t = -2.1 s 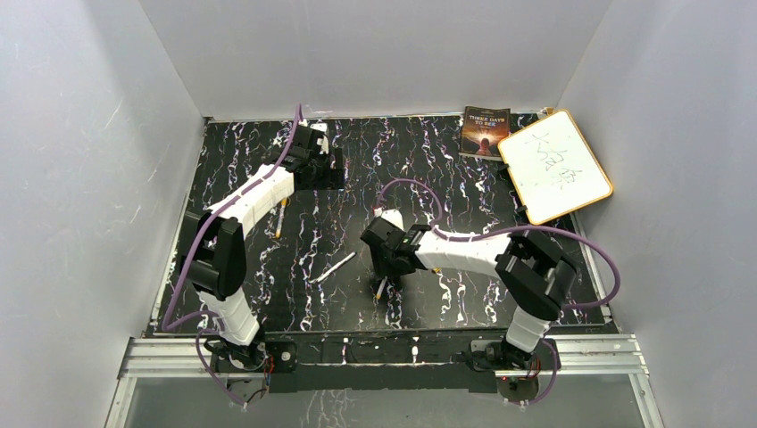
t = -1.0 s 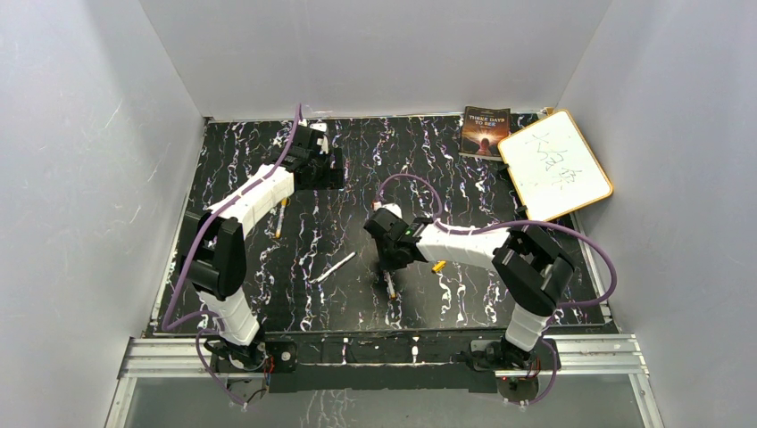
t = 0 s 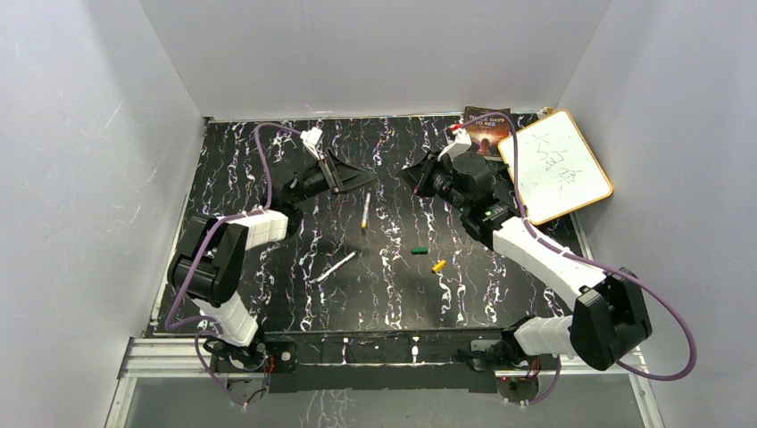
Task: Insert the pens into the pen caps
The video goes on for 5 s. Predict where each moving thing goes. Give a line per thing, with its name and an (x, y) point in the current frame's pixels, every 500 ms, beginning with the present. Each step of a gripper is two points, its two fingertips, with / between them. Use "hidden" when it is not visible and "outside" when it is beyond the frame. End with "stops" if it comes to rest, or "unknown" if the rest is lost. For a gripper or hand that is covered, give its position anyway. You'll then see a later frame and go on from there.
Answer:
white pen with yellow-orange end: (365, 212) (307, 202) (285, 190) (287, 195) (287, 197) (288, 197) (293, 197) (309, 178) (334, 161) (355, 160) (370, 172)
robot's left gripper: (372, 178)/(375, 174) (358, 152)/(370, 149) (283, 156)/(314, 152) (286, 178)/(305, 174) (286, 191)/(303, 188) (289, 203)/(300, 200) (295, 207)/(296, 207) (315, 179)/(316, 179) (341, 176)/(342, 176) (360, 180)/(360, 180) (367, 194)/(367, 194)
robot's right gripper: (399, 172)/(400, 172) (391, 178)/(394, 178) (387, 187)/(395, 186) (388, 189)/(396, 189) (390, 196)/(398, 196) (391, 198)/(399, 198) (391, 198)/(399, 198) (389, 198)/(397, 198) (380, 184)/(392, 184) (373, 173)/(382, 172) (367, 168)/(377, 166)

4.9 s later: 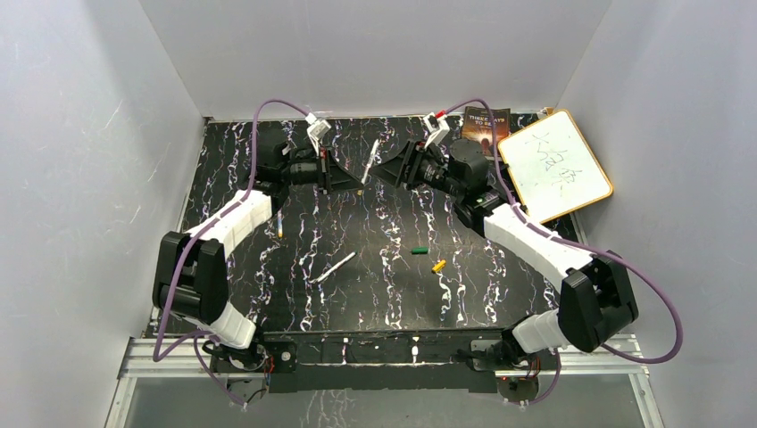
white pen with yellow-orange end: (369, 167) (372, 182) (372, 183) (369, 186) (367, 188) (367, 190) (365, 184) (362, 174) stops
robot's right gripper: (370, 169)/(379, 167) (367, 168)/(377, 167) (369, 169)/(371, 169) (370, 166)/(372, 166) (368, 165)/(370, 164) (369, 168)/(371, 168) (406, 184)/(423, 187) (444, 241)/(458, 250) (445, 258)/(457, 264) (437, 256)/(449, 262) (433, 262)/(442, 266)

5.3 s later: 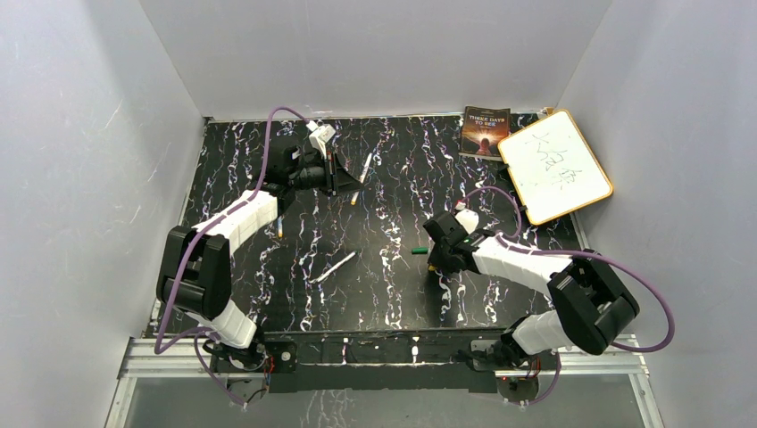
yellow pen cap: (434, 265) (420, 262) (408, 262) (409, 264) (409, 265) hidden hidden (419, 252) stops
robot's right gripper: (432, 262)/(436, 264) (416, 255)/(420, 256) (404, 260)/(408, 259) (404, 250)/(406, 250) (395, 265)/(397, 265) (402, 268)/(404, 267) (413, 260)/(414, 260) (426, 256)/(428, 256) (419, 242)/(421, 242) (415, 236)/(425, 236) (410, 241)/(421, 239)

